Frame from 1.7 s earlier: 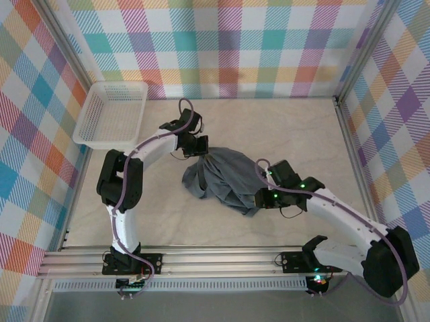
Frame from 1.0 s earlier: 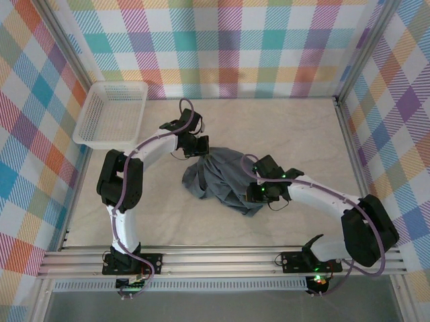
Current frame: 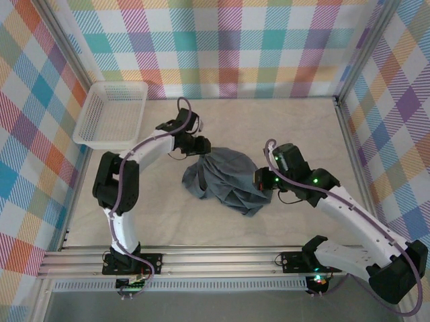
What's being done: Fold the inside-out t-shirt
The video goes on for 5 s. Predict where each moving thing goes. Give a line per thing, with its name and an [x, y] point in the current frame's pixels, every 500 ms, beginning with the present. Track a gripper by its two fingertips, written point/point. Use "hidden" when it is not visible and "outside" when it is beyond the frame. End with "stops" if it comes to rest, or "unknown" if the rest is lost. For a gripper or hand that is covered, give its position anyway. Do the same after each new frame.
grey-blue t-shirt: [228, 179] [228, 179] [228, 179] [228, 179] [228, 179] [228, 179] [228, 179] [231, 177] [233, 174] [236, 172] [240, 155]
robot's left gripper: [200, 151]/[207, 150] [237, 156]/[241, 175] [251, 168]/[251, 179] [256, 169]/[256, 170] [259, 164]/[259, 164] [258, 161]/[258, 161] [259, 158]/[260, 158] [259, 158]/[260, 158] [256, 156]/[259, 162] [200, 169]/[218, 171] [218, 179]/[218, 179]
robot's right gripper: [256, 177]/[256, 177] [256, 176]/[256, 176] [255, 180]/[255, 180] [253, 186]/[260, 184] [243, 181]/[265, 170] [243, 164]/[262, 155] [254, 164]/[264, 158] [259, 162]/[269, 157] [268, 152]/[268, 152] [273, 135]/[273, 135] [275, 135]/[275, 135]

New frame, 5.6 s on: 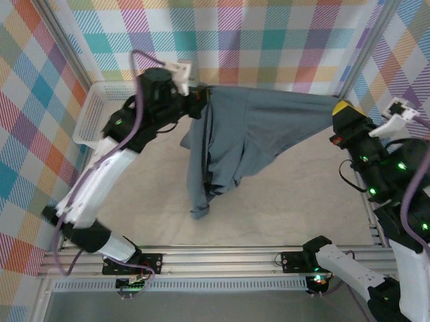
grey-blue t-shirt: [245, 131] [245, 170] [245, 171] [245, 172] [245, 172] [243, 175] [236, 182] [236, 182] [236, 182] [237, 167] [239, 106]
robot's left gripper: [205, 92]/[206, 92] [201, 132]/[212, 132] [183, 195]/[195, 193] [175, 162]/[176, 162] [136, 121]/[136, 121] [168, 137]/[175, 134] [197, 172]/[200, 171] [195, 184]/[201, 182] [193, 187]/[198, 186] [196, 185]/[196, 185] [100, 65]/[100, 65]
robot's right gripper: [340, 101]/[340, 101] [317, 134]/[317, 135] [311, 143]/[311, 143] [318, 128]/[318, 128] [429, 89]/[429, 89] [329, 107]/[329, 107] [313, 138]/[313, 138] [309, 143]/[309, 143] [309, 143]/[309, 143] [311, 143]/[311, 143] [410, 47]/[410, 47]

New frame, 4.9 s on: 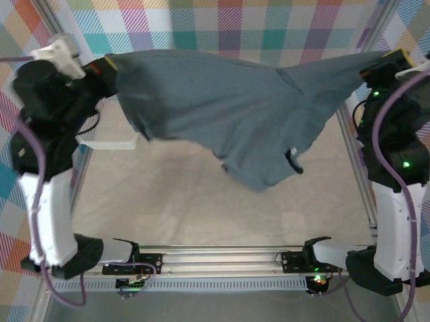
grey-blue t-shirt: [241, 104] [235, 115] [236, 118] [244, 95] [251, 83] [241, 128] [237, 151] [239, 161] stops
robot's left gripper: [111, 61]/[112, 61] [92, 70]/[93, 69] [119, 44]/[119, 43] [116, 14]/[116, 14] [155, 107]/[155, 107] [159, 171]/[160, 170] [142, 174]/[155, 163] [179, 133]/[180, 133] [177, 128]/[178, 128] [177, 120]/[182, 117] [169, 126]/[178, 121]
robot's right gripper: [399, 52]/[399, 52] [422, 29]/[422, 30] outside outside [309, 93]/[309, 93] [311, 170]/[311, 170] [337, 172]/[342, 186] [286, 150]/[286, 150] [280, 168]/[280, 168] [285, 165]/[288, 168] [312, 186]/[318, 194]

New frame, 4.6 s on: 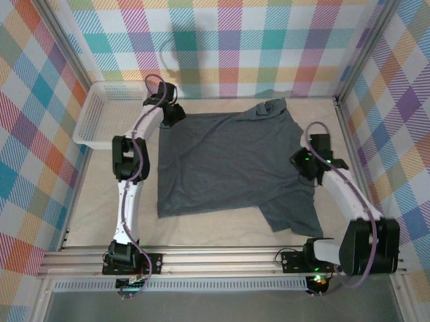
robot's left gripper: [177, 120]/[183, 116] [168, 141]/[178, 136] [158, 171]/[169, 166] [150, 216]/[160, 210] [161, 223]/[169, 217] [165, 219]/[167, 218] [158, 212]/[158, 212] [161, 174]/[161, 174] [154, 185]/[154, 185] [160, 178]/[166, 175] [163, 160]/[178, 156]
robot's right gripper: [295, 160]/[299, 165] [311, 189]/[316, 197] [311, 192]/[311, 192] [321, 190]/[321, 190] [319, 193]/[319, 193] [319, 193]/[319, 193] [319, 209]/[319, 209] [321, 185]/[321, 185] [319, 177]/[319, 177] [314, 177]/[319, 185] [312, 203]/[320, 215]

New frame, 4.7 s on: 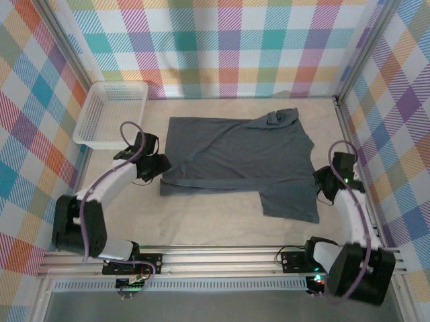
grey-blue t-shirt: [245, 158] [243, 156] [241, 154] [241, 154] [240, 161] [237, 179] stops
robot's left gripper: [153, 173]/[165, 166] [166, 161]/[182, 159] [165, 165]/[181, 163] [184, 155]/[185, 154] [181, 167]/[181, 166] [171, 182]/[184, 178] [179, 149]/[194, 147] [178, 157]/[192, 154] [175, 156]/[190, 153] [172, 157]/[187, 154] [171, 158]/[186, 155]
robot's right gripper: [320, 176]/[327, 187] [305, 206]/[309, 211] [290, 157]/[290, 157] [307, 163]/[308, 165] [311, 180]/[311, 181] [301, 173]/[305, 177] [269, 140]/[277, 143] [266, 104]/[274, 107] [300, 136]/[307, 138] [285, 136]/[295, 137] [283, 137]/[295, 137]

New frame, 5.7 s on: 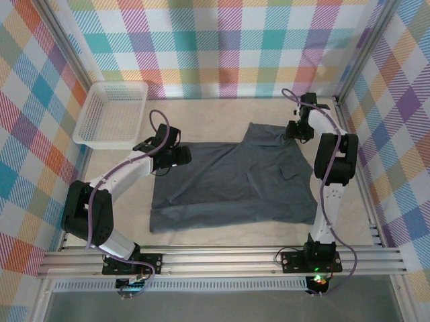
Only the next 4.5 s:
grey-blue t-shirt: [237, 180] [237, 180] [237, 180] [237, 181] [237, 181] [236, 181] [237, 186] [238, 189] stops
robot's left gripper: [171, 159]/[186, 156] [160, 142]/[177, 136] [157, 141]/[172, 136] [156, 145]/[167, 142] [162, 145]/[162, 145] [158, 149]/[158, 148] [155, 169]/[155, 169] [153, 167]/[153, 167] [147, 169]/[159, 163] [156, 154]/[174, 147]
robot's right gripper: [289, 137]/[298, 138] [291, 139]/[291, 139] [294, 134]/[294, 134] [293, 135]/[293, 135] [294, 135]/[294, 135] [298, 137]/[298, 137] [304, 156]/[304, 156] [307, 161]/[307, 161] [303, 146]/[313, 152] [284, 142]/[293, 146]

